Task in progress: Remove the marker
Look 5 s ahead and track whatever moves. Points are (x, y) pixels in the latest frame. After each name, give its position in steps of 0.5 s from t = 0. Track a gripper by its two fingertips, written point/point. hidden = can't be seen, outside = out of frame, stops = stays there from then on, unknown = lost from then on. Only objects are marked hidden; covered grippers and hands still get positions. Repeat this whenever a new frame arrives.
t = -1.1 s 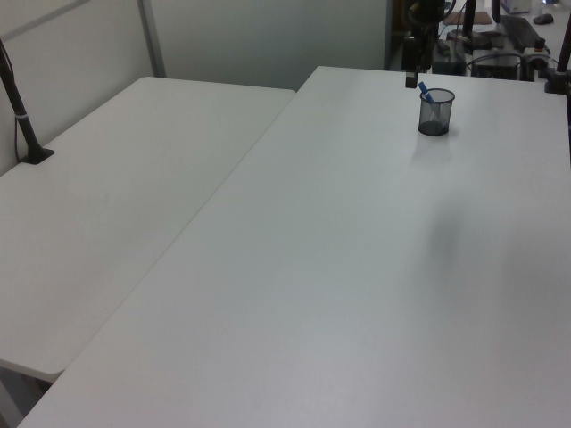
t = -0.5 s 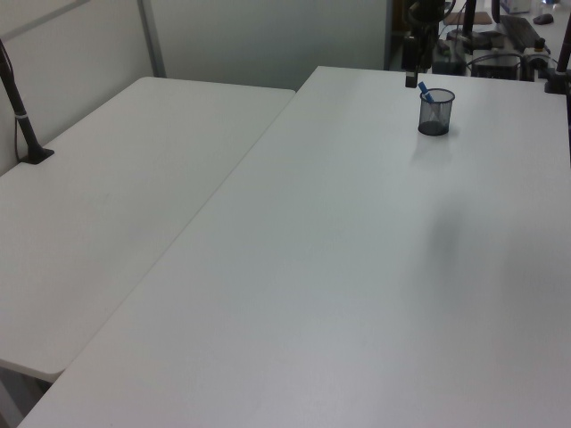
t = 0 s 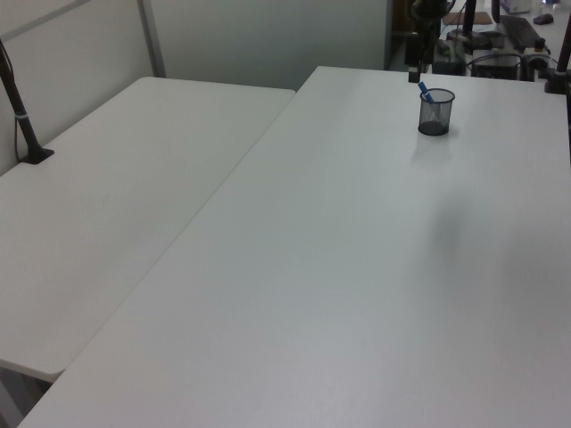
blue and white marker: (433, 105) (433, 105) (433, 105) (433, 105) (433, 105) (433, 105) (434, 94) (427, 76) (413, 96) (415, 132) (430, 156)
gripper: (428, 63)/(415, 81) (429, 53)/(418, 70) (433, 58)/(423, 74) (433, 68)/(423, 84) (424, 80)/(418, 91) (420, 89)/(417, 93) (419, 82)/(417, 86) (416, 45)/(414, 49) (388, 75)/(385, 79) (393, 121)/(390, 125) (408, 145)/(406, 150)

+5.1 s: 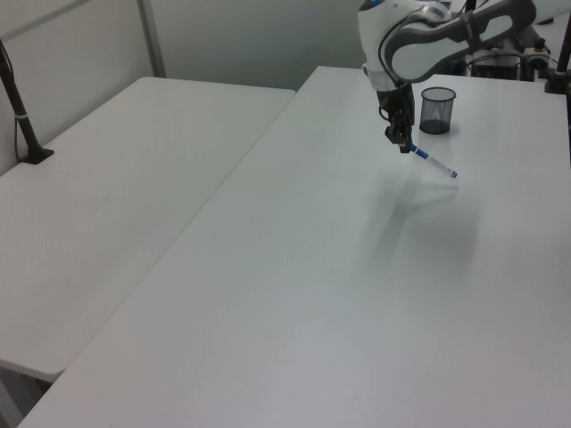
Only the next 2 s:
blue and white marker: (433, 161) (429, 175) stops
gripper: (409, 148)/(406, 152) (409, 153)/(404, 164) (401, 125)/(389, 147) (405, 89)/(395, 110) (428, 60)/(417, 78)

